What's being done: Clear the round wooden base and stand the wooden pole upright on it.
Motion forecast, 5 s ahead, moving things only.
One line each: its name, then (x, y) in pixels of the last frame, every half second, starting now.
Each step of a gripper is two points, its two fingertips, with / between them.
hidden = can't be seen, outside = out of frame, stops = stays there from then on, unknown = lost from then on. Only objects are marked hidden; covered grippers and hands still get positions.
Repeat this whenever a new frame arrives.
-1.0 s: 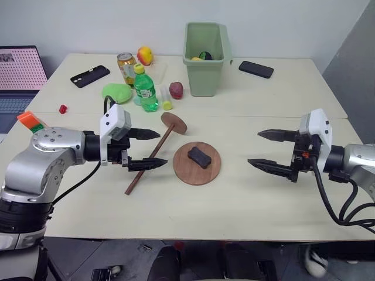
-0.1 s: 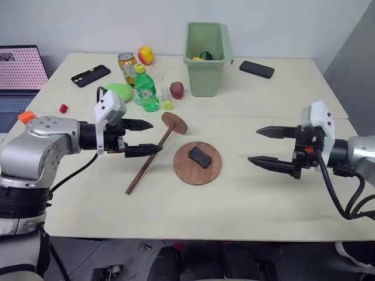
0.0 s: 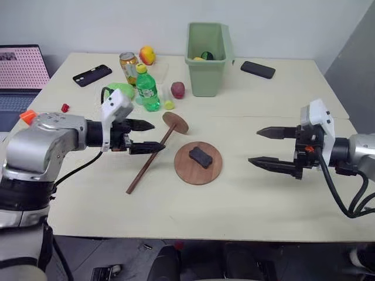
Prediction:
black bone-shaped sponge: (200, 157) (200, 157) (196, 157) (193, 157) (191, 157) (214, 143) (242, 127) (263, 116) hidden hidden hidden
wooden pole with disc top: (161, 145) (159, 145) (155, 146) (152, 147) (149, 148) (148, 148) (146, 148) (147, 148) (152, 146) (152, 146) (148, 142)
left gripper: (156, 127)/(166, 146) (155, 133)/(168, 142) (163, 135)/(164, 158) (164, 140)/(157, 170) (162, 143)/(155, 173) (163, 134)/(161, 163) (165, 123)/(168, 151) (149, 120)/(158, 146) (129, 135)/(141, 155) (150, 134)/(163, 147) (154, 132)/(162, 137)
right gripper: (256, 133)/(248, 159) (244, 135)/(238, 165) (219, 137)/(209, 161) (203, 144)/(192, 162) (193, 152)/(187, 160) (217, 141)/(209, 147) (246, 126)/(235, 130) (267, 113)/(252, 127) (229, 134)/(227, 164) (227, 134)/(229, 168) (229, 129)/(226, 161)

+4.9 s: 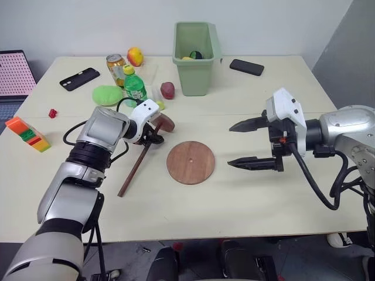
wooden pole with disc top: (148, 145) (147, 131) (176, 74) (199, 100) (206, 101) (207, 102) (204, 102) (206, 101) (190, 112) stops
left gripper: (154, 135)/(162, 140) (157, 121)/(161, 123) (185, 72)/(188, 77) (206, 99)/(208, 104) (212, 98)/(215, 102) (213, 100)/(216, 104) (210, 99)/(213, 104) (212, 99)/(214, 103) (197, 113)/(199, 117) (190, 120)/(194, 133) (182, 126)/(189, 148)
right gripper: (229, 130)/(227, 163) (230, 125)/(225, 155) (231, 130)/(227, 161) (233, 140)/(230, 172) (233, 143)/(230, 174) (234, 143)/(231, 175) (234, 143)/(231, 175) stops

